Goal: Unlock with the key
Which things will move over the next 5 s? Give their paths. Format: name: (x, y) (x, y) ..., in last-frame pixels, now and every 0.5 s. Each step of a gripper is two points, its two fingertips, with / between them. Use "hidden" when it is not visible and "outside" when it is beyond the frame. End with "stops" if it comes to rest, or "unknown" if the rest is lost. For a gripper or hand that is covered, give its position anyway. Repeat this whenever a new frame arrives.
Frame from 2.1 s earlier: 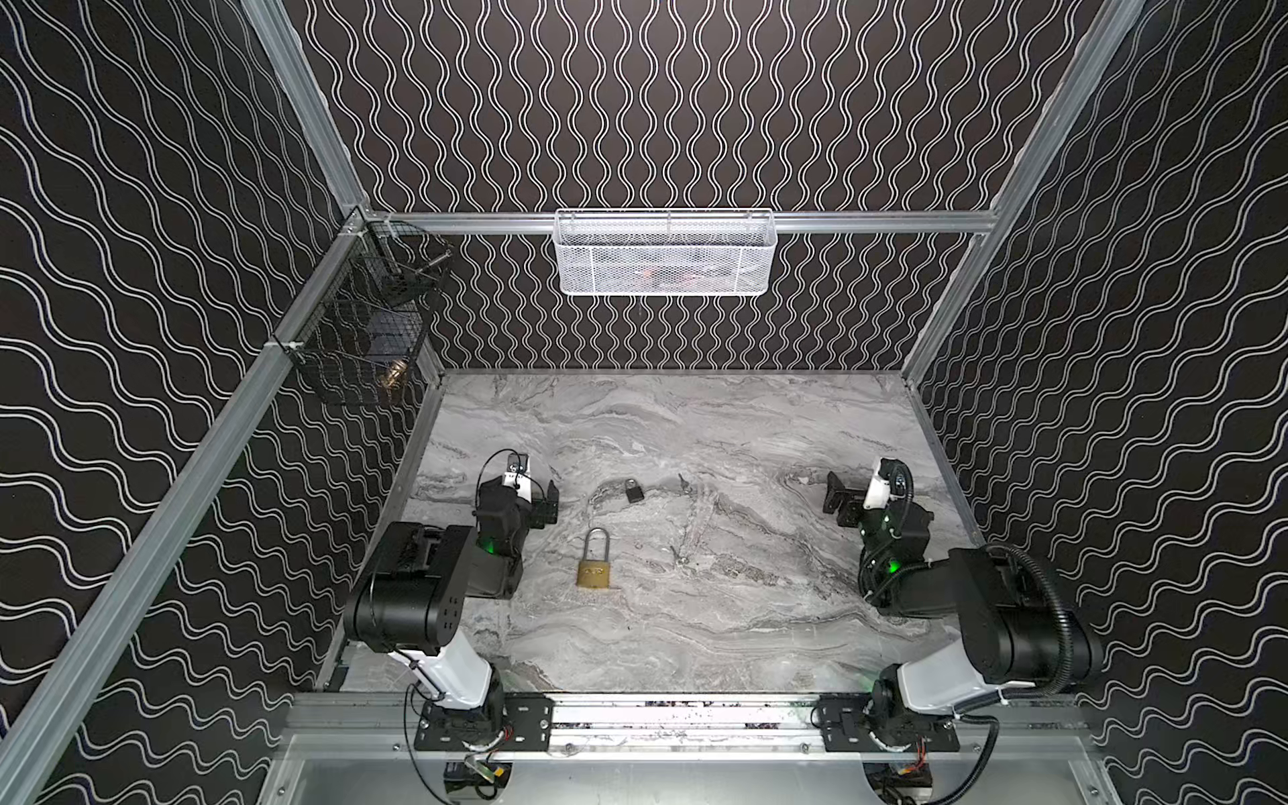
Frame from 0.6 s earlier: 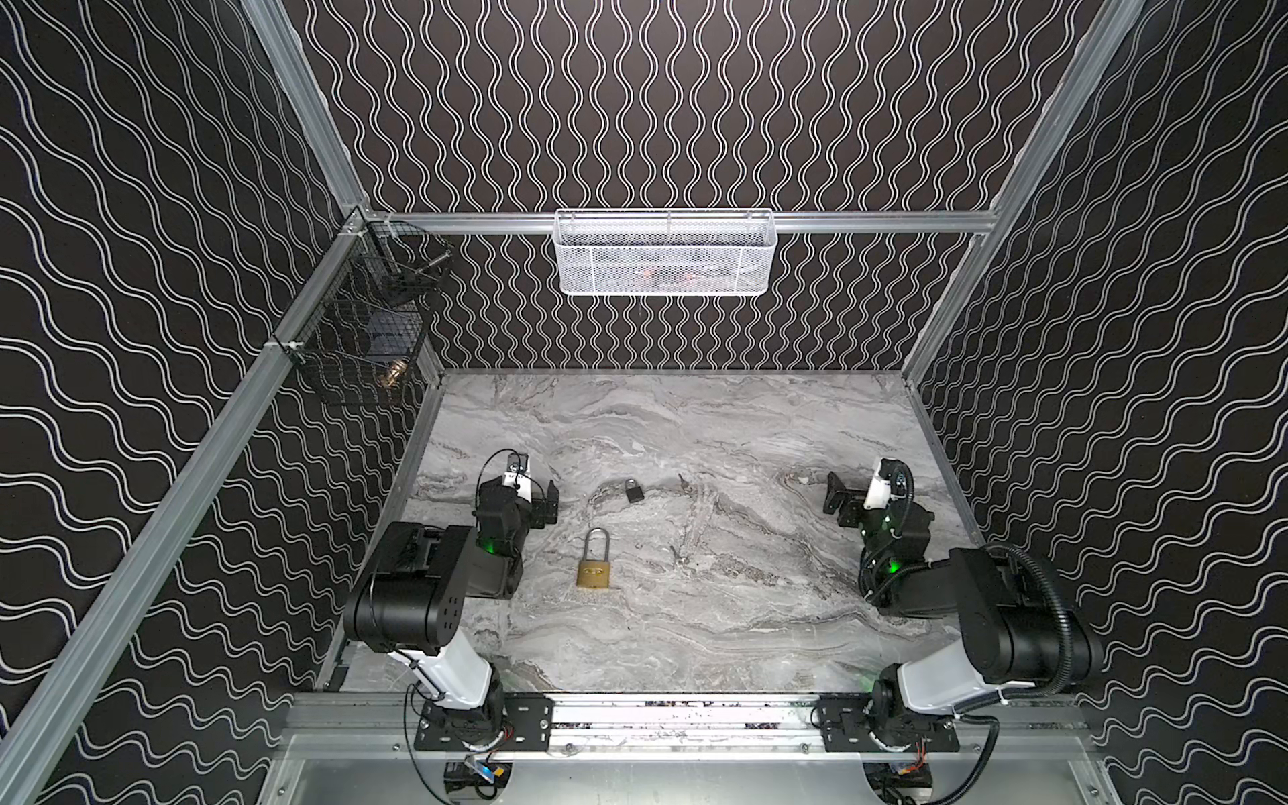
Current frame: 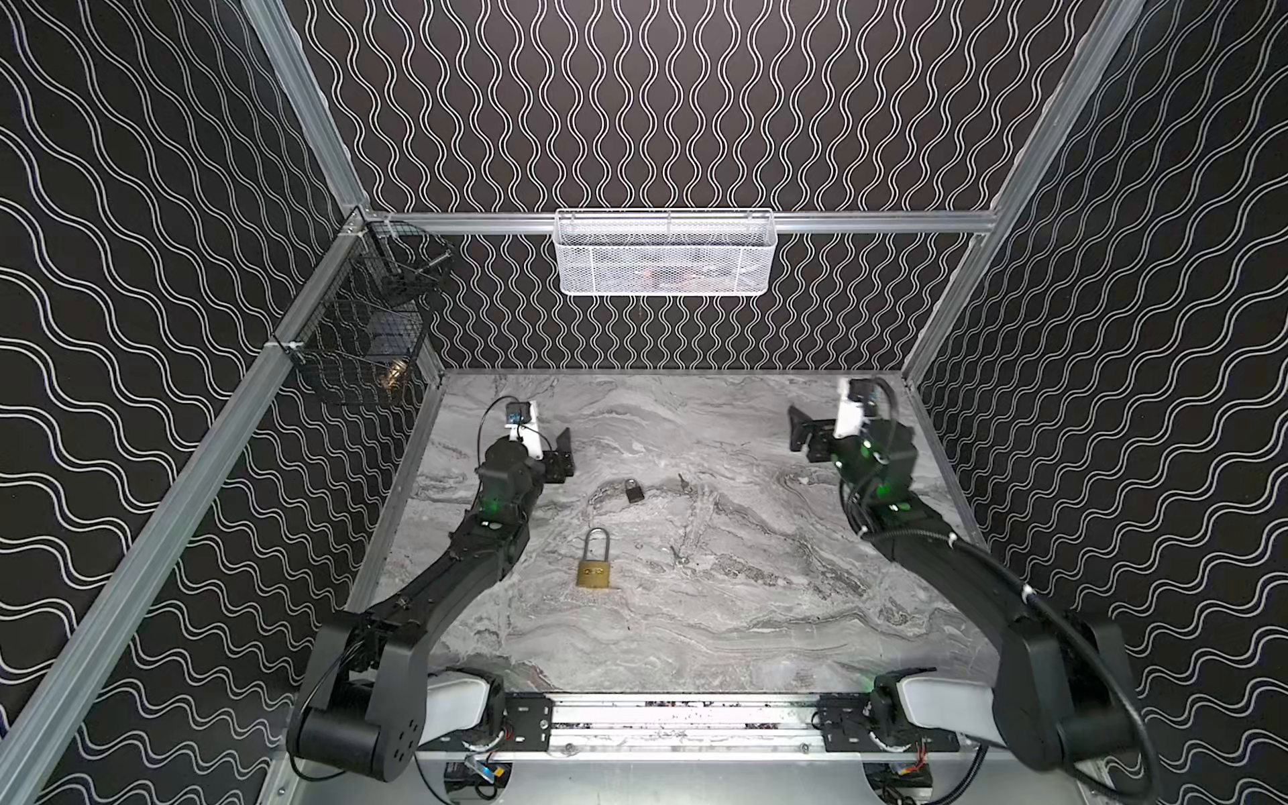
robot's left gripper: (528, 432)/(568, 431) (611, 502)/(634, 500) (606, 511)/(630, 509) (604, 514)/(628, 511) (603, 516)/(627, 513) (605, 499)/(629, 503) (628, 484)/(644, 490) (663, 466)/(671, 464) (684, 471)/(691, 469) stops
robot's right gripper: (792, 410)/(841, 405) (689, 491)/(712, 481) (681, 502)/(696, 493) (683, 493)/(696, 486) (688, 483)/(690, 481) (692, 483)/(692, 483) (703, 489)/(704, 489) (709, 479)/(709, 479) stops

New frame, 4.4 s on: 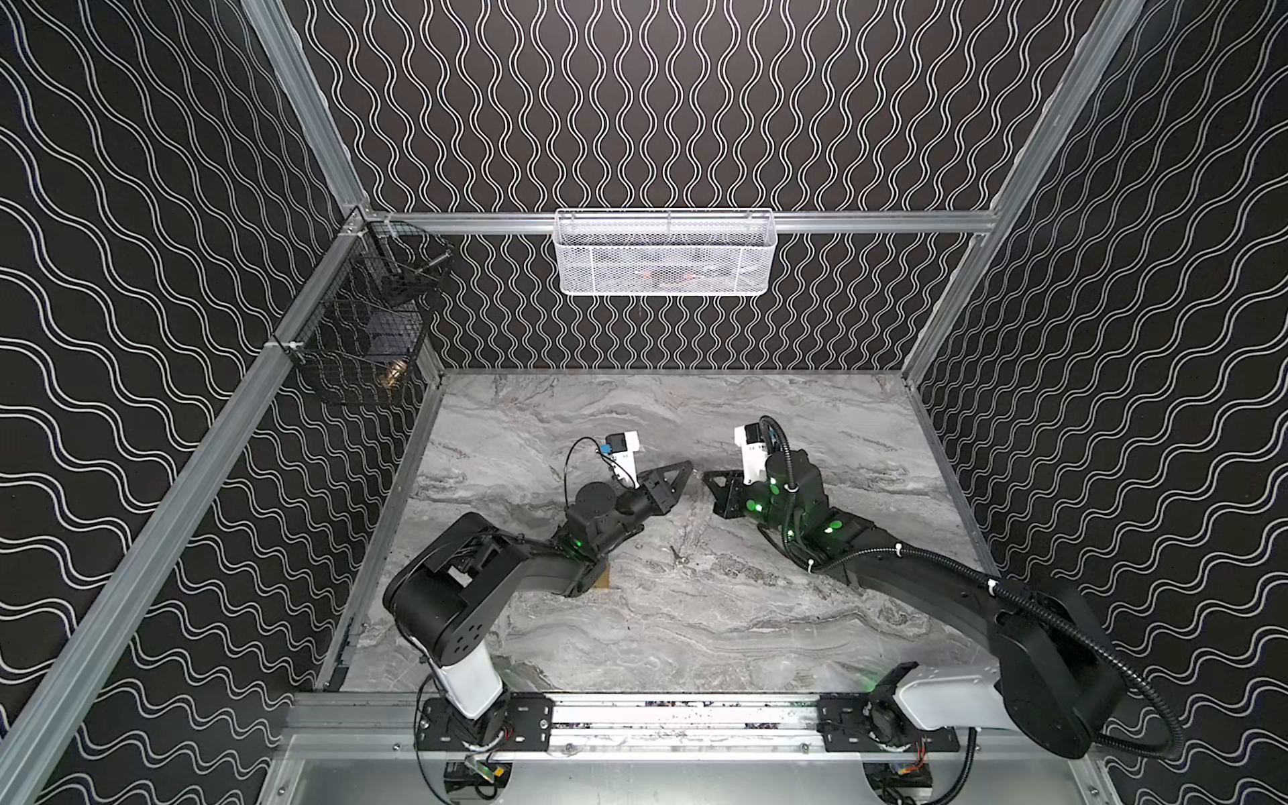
small silver key: (696, 471) (688, 466) (680, 462) (670, 485) (669, 491) (675, 493) (677, 494) (678, 495) (678, 496) (684, 502) (710, 505)
robot's left gripper: (687, 466)/(691, 464) (691, 465)/(691, 465) (673, 453)/(673, 453) (669, 476)/(669, 477) (667, 491)/(667, 491) (673, 494)/(674, 494) (674, 491)/(675, 491) (675, 490)/(675, 490) (676, 489)/(676, 489) (657, 466)/(678, 496) (618, 458)/(653, 455)
robot's right gripper: (704, 476)/(705, 476) (703, 476)/(703, 476) (701, 481)/(726, 477) (703, 493)/(722, 480) (687, 504)/(697, 488) (678, 509)/(685, 494) (676, 510)/(679, 501) (676, 506)/(678, 501) (677, 504)/(677, 503) (682, 508)/(683, 508) (721, 513)/(721, 512)

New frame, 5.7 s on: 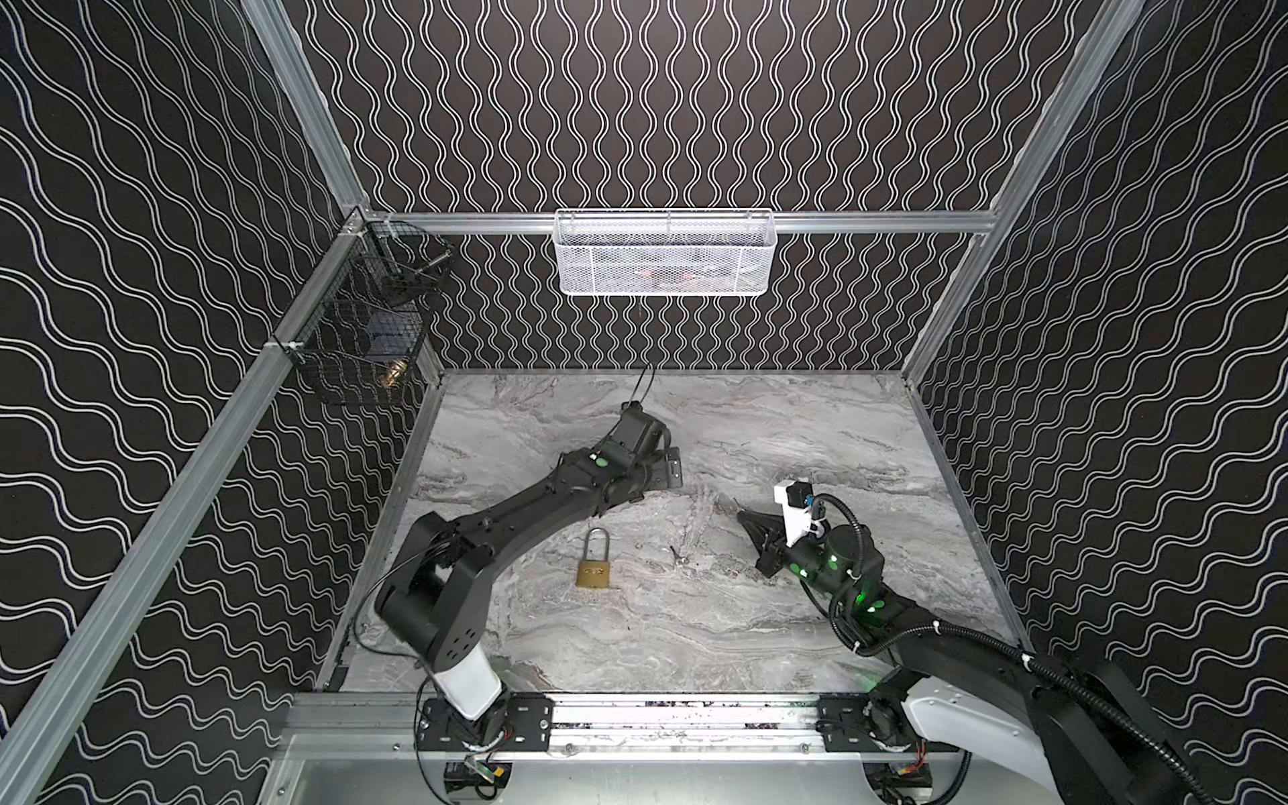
small silver key: (735, 507) (733, 507) (729, 509) (726, 508) (724, 507) (724, 505) (724, 505) (723, 505) (719, 505) (701, 510) (689, 514)
robot's left gripper: (629, 470)/(676, 465) (637, 458)/(665, 460) (631, 484)/(660, 477) (625, 496)/(648, 489) (625, 494)/(646, 487) (625, 495)/(642, 489) (625, 496)/(643, 490) (625, 499)/(639, 495) (640, 493)/(653, 487) (638, 496)/(650, 491) (652, 487)/(662, 481)
robot's right gripper: (740, 515)/(740, 514) (738, 515)/(738, 514) (736, 515)/(736, 515) (732, 514)/(733, 514) (730, 515)/(731, 514) (730, 514)/(731, 513) (730, 514)/(731, 513) (730, 514)/(731, 513) (728, 514)/(729, 513) (708, 510)/(708, 510) (691, 518)/(692, 518)

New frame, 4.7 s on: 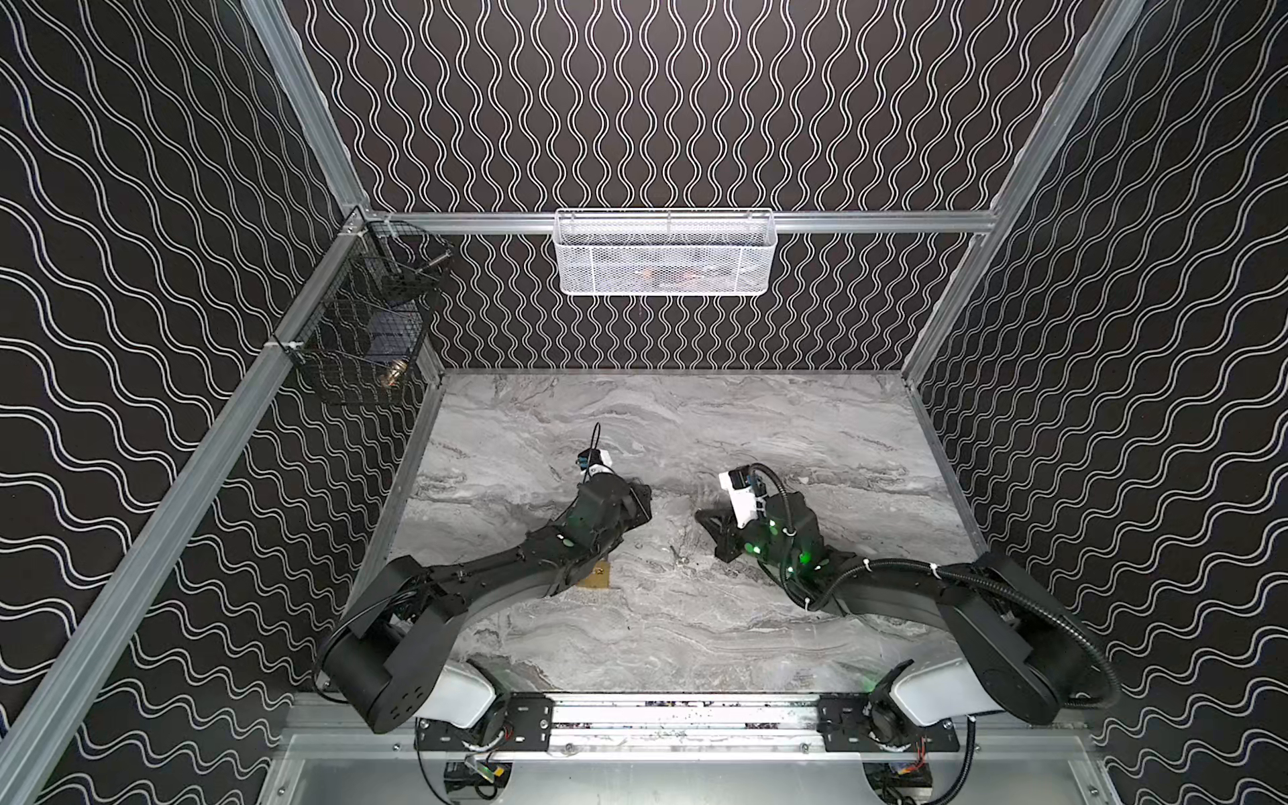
small black padlock: hidden (660, 487) (672, 487) (673, 488) (675, 490) (680, 494) (685, 499) (691, 501) (699, 504) stops
robot's left gripper: (638, 494)/(649, 489) (659, 490)/(669, 484) (672, 491)/(681, 485) (672, 489)/(681, 484) (676, 492)/(685, 486) (680, 497)/(689, 492) (684, 500)/(694, 496) (688, 501)/(698, 497) (696, 506)/(706, 503) stops

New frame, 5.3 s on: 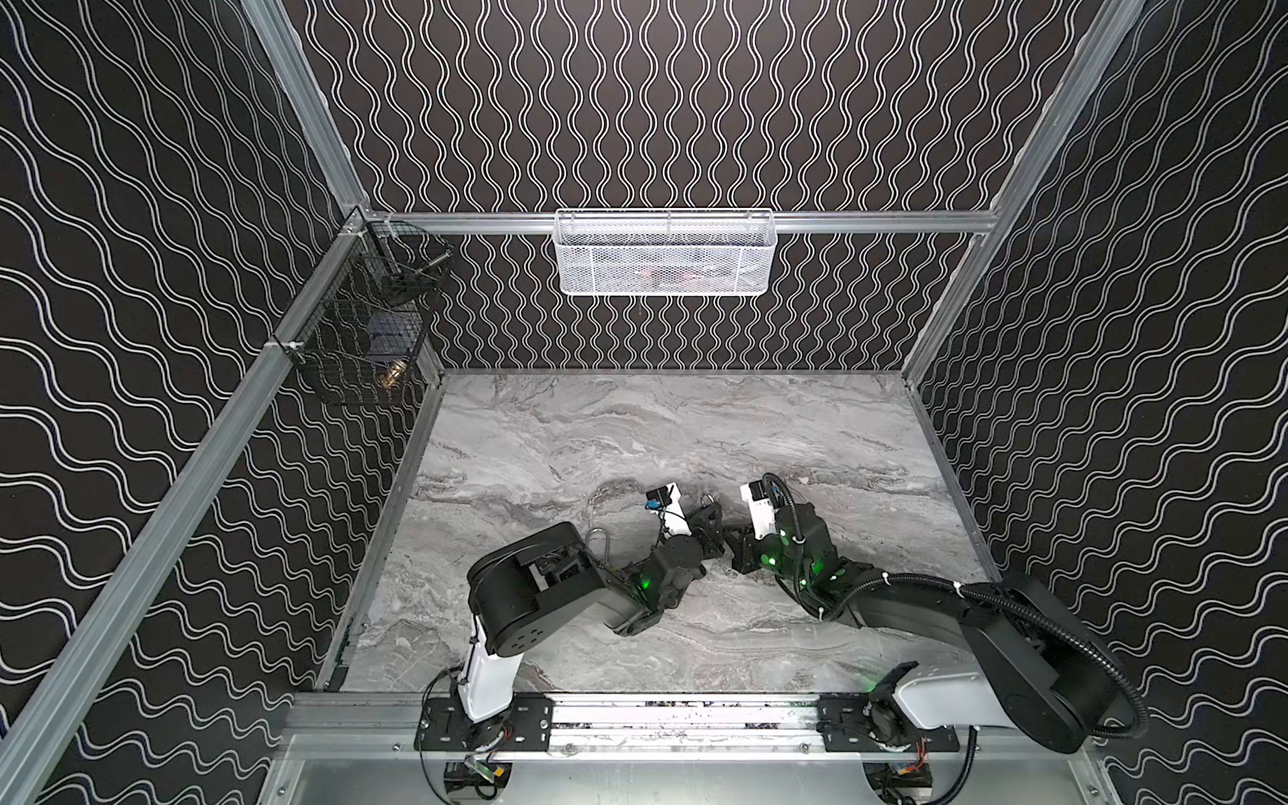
small black padlock: (710, 509) (710, 511) (714, 507) (720, 494) (727, 493) (730, 493) (733, 495) (740, 500) stops
small silver key: (717, 523) (718, 527) (724, 523) (729, 508) (735, 507) (737, 508) (738, 511) (744, 514) (749, 516) stops
robot's left gripper: (708, 511)/(719, 508) (710, 515)/(720, 512) (709, 518)/(731, 515) (688, 519)/(721, 518) (699, 480)/(723, 498) (713, 478)/(727, 496) (735, 493)/(735, 493) (743, 499)/(744, 501) (748, 503)/(749, 505) (754, 504)/(755, 508) (755, 513)/(757, 522)
robot's right gripper: (721, 527)/(721, 527) (722, 533)/(722, 533) (726, 525)/(726, 525) (732, 509)/(732, 509) (742, 512)/(742, 512) (741, 513)/(741, 513) (745, 513)/(745, 513) (751, 518)/(751, 517) stops

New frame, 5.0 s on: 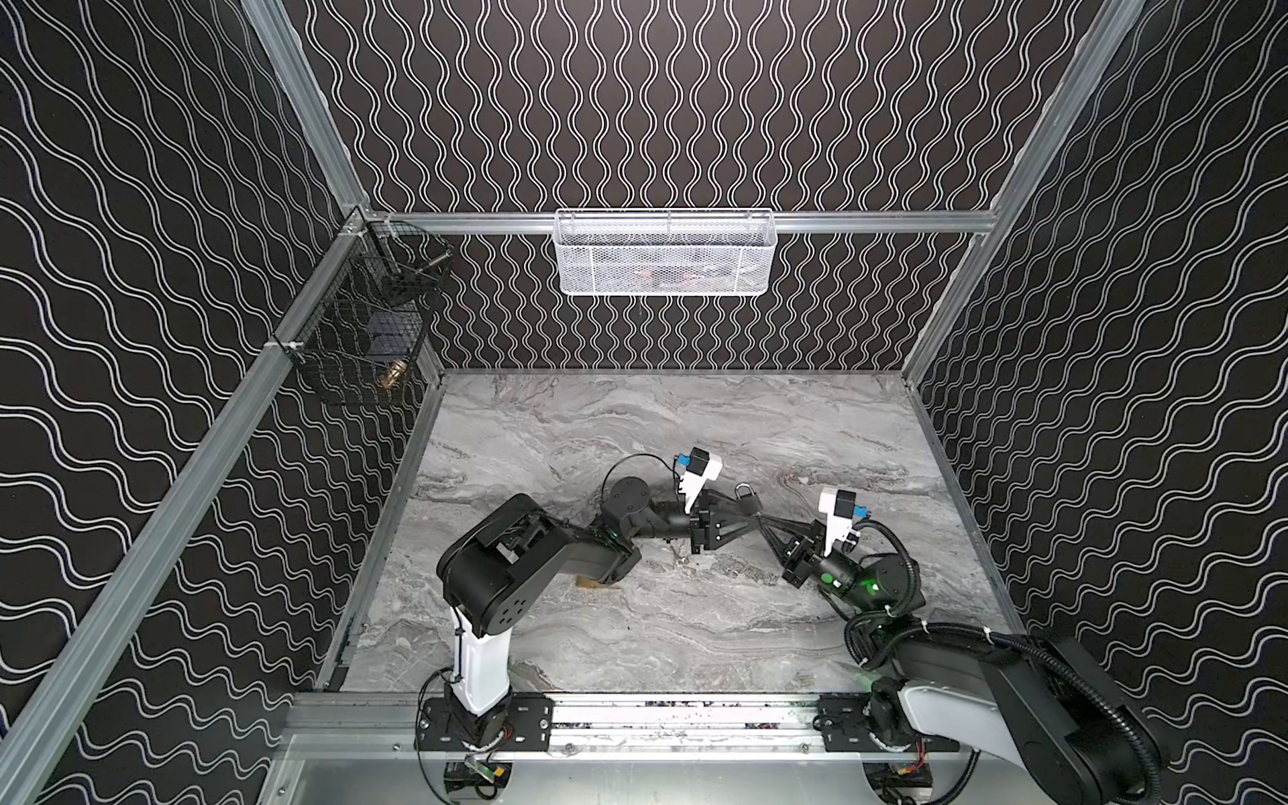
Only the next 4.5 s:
small black padlock: (749, 499) (751, 495) (751, 494) (743, 487) (706, 457) (653, 440) (649, 451) (675, 466) (687, 464) (698, 471)
small silver key: (755, 513) (757, 511) (757, 511) (750, 503) (714, 475) (658, 457) (655, 468) (681, 484) (693, 482) (703, 489)
robot's left gripper: (755, 513)/(757, 522) (741, 496)/(745, 510) (748, 490)/(751, 502) (755, 497)/(755, 497) (712, 462)/(714, 463) (661, 429)/(664, 429) (646, 452)/(648, 452) (679, 461)/(682, 462) (692, 469)/(695, 470) (702, 475)/(705, 476)
robot's right gripper: (757, 518)/(758, 518) (760, 514)/(760, 514) (759, 513)/(759, 513) (759, 513)/(760, 513) (768, 508)/(793, 491) (775, 471)/(818, 470) (690, 516)/(728, 489) (691, 506)/(716, 491) stops

